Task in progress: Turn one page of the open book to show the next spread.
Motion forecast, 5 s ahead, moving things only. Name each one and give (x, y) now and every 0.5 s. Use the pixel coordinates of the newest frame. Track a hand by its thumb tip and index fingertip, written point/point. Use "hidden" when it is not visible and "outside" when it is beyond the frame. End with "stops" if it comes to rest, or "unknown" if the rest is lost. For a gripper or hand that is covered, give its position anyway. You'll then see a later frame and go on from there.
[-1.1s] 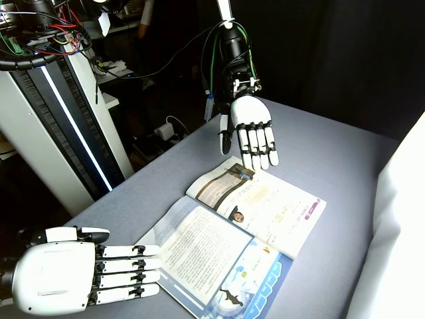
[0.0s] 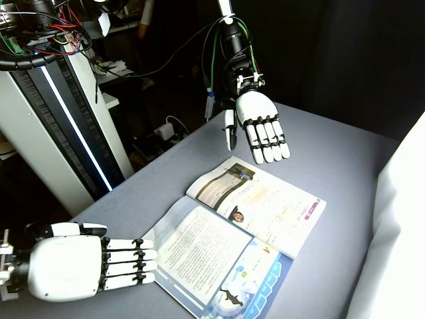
printed book page: (214, 263) (216, 262) (222, 254) (232, 242) (243, 228) (253, 217) (257, 211) (259, 205) (260, 201) (260, 197) (257, 205)
left robot hand: (106, 230)/(153, 244) (110, 228)/(155, 242) (121, 227)/(165, 237) (141, 221)/(183, 224) (164, 208)/(203, 206) (185, 183)/(224, 175) (197, 157)/(232, 146) (202, 141)/(234, 133) (205, 132)/(233, 131) (211, 111)/(246, 91) (193, 130)/(242, 108)
right robot hand: (231, 150)/(260, 162) (233, 146)/(264, 157) (235, 144)/(266, 152) (238, 142)/(267, 150) (243, 140)/(269, 147) (248, 135)/(276, 140) (248, 127)/(283, 129) (255, 118)/(294, 113) (262, 108)/(303, 96) (260, 104)/(302, 96) (257, 116)/(298, 102)

